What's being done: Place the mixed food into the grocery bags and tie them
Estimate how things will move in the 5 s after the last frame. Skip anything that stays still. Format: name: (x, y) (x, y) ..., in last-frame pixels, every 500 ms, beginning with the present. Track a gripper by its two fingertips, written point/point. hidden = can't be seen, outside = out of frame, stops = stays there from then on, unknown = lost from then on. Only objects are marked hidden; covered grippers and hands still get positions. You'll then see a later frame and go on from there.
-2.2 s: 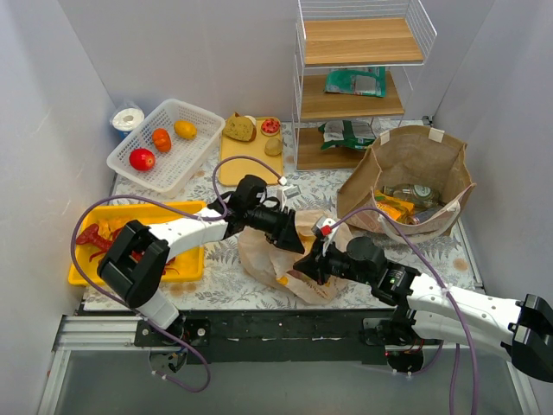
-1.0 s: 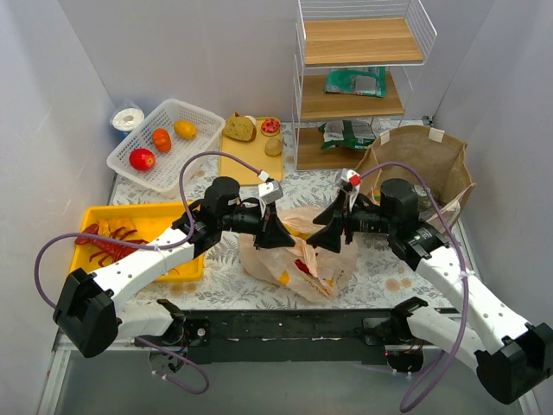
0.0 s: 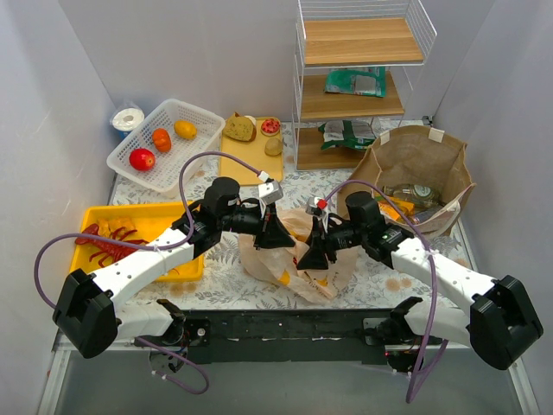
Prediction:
peach plastic grocery bag: (298, 255) (298, 251) (298, 247) (298, 249) (298, 250) (299, 248) (298, 246) (295, 242) (291, 236) stops
robot's left gripper: (295, 243)/(296, 244) (296, 240)/(296, 241) (297, 225)/(300, 232) (305, 225)/(311, 243) (307, 241)/(308, 243) (308, 233)/(309, 234) (311, 232)/(311, 232) (308, 222)/(309, 222) (285, 211)/(286, 211) (281, 211)/(282, 212) (279, 207)/(280, 208)
robot's right gripper: (296, 265)/(296, 256) (300, 244)/(300, 244) (305, 239)/(305, 239) (301, 243)/(301, 243) (305, 244)/(305, 244) (309, 230)/(309, 230) (314, 222)/(314, 222) (309, 217)/(312, 214) (301, 227)/(314, 212) (298, 201)/(301, 195) (282, 210)/(283, 204)

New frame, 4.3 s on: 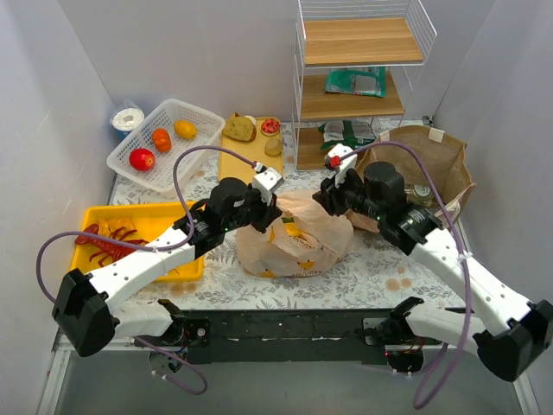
robot's left gripper: (281, 211)/(282, 212) (281, 210)/(282, 211) (277, 205)/(278, 206) (286, 215)/(286, 216) (284, 214)/(285, 215) (283, 214)/(284, 215) (264, 189)/(285, 206) (264, 225)/(280, 232) (266, 220)/(282, 224) (271, 212)/(282, 215) (273, 209)/(282, 210)
robot's right gripper: (312, 196)/(318, 189) (287, 206)/(289, 200) (286, 222)/(286, 212) (283, 225)/(284, 212) (276, 227)/(277, 215) (279, 219)/(279, 219) (285, 220)/(285, 220) (288, 222)/(288, 222) stops

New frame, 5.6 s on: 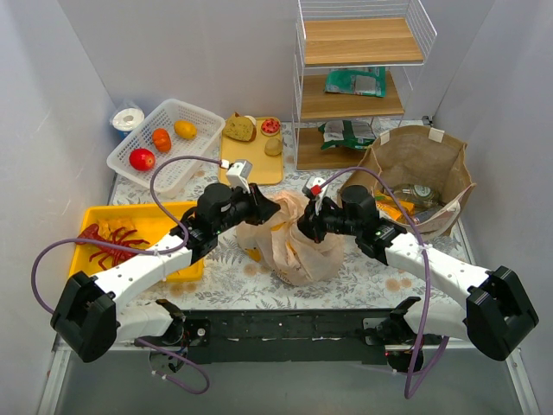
peach plastic grocery bag: (292, 238) (294, 233) (308, 230) (314, 230) (315, 233) (312, 235) (311, 235) (312, 232) (312, 232) (308, 228) (305, 225)
robot's left gripper: (279, 205)/(280, 206) (270, 208)/(271, 208) (267, 210)/(268, 210) (255, 209)/(268, 210) (280, 219)/(292, 226) (287, 217)/(293, 222) (290, 215)/(290, 215) (284, 209)/(285, 209) (276, 210)/(277, 211) (263, 206)/(264, 206) (260, 205)/(260, 205)
robot's right gripper: (290, 227)/(290, 227) (305, 218)/(305, 218) (324, 209)/(324, 209) (333, 210)/(333, 210) (315, 224)/(315, 224) (310, 229)/(310, 229) (310, 232)/(310, 232) (324, 210)/(324, 210) (331, 210)/(331, 210) (344, 207)/(344, 207) (354, 201)/(354, 201)

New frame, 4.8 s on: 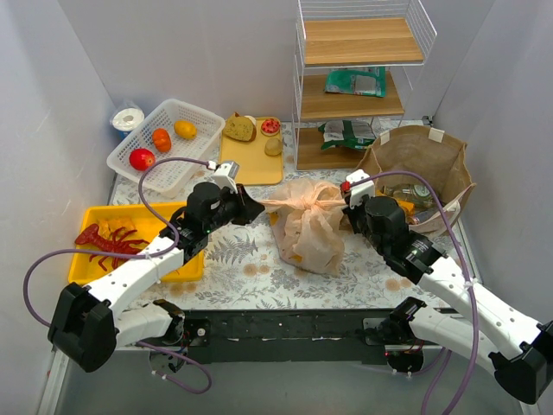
peach plastic grocery bag: (307, 226) (302, 224) (297, 222) (294, 220) (294, 220) (294, 220) (297, 219) (294, 219) (295, 215) (299, 219) (299, 223)
robot's left gripper: (261, 205)/(262, 206) (246, 199)/(247, 199) (247, 210)/(248, 210) (246, 211)/(247, 211) (246, 211)/(247, 211) (246, 211)/(247, 212) (244, 209)/(245, 209) (238, 203)/(239, 203) (226, 201)/(227, 201) (225, 208)/(225, 208) (205, 205)/(223, 201)
robot's right gripper: (352, 203)/(352, 203) (350, 201)/(350, 201) (318, 217)/(332, 202) (314, 205)/(333, 198) (319, 197)/(340, 196) (312, 191)/(328, 190) (326, 187)/(326, 187) (337, 193)/(337, 193) (349, 193)/(349, 193) (356, 200)/(356, 200) (357, 197)/(375, 195)

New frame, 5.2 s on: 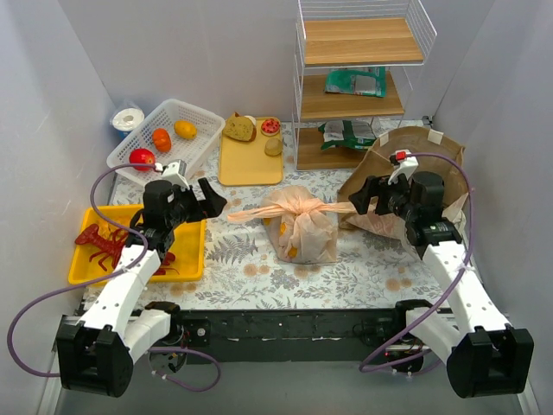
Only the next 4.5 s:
peach plastic grocery bag: (299, 225) (300, 226) (303, 227) (329, 195) (408, 166) (431, 164) (422, 178) (415, 190) stops
robot's left gripper: (200, 204)/(225, 199) (219, 166)/(244, 167) (217, 172)/(243, 173) (217, 174)/(242, 175) (217, 174)/(242, 175) (218, 174)/(243, 175) (219, 173)/(244, 175) (219, 173)/(244, 174) (211, 170)/(236, 164) (188, 166)/(216, 156)
robot's right gripper: (351, 195)/(375, 190) (289, 206)/(310, 189) (300, 213)/(300, 213) (351, 125)/(351, 125) (451, 122)/(451, 122) (410, 175)/(410, 175) (394, 185)/(394, 185) (391, 188)/(415, 191) (399, 165)/(428, 167) (400, 179)/(433, 179)

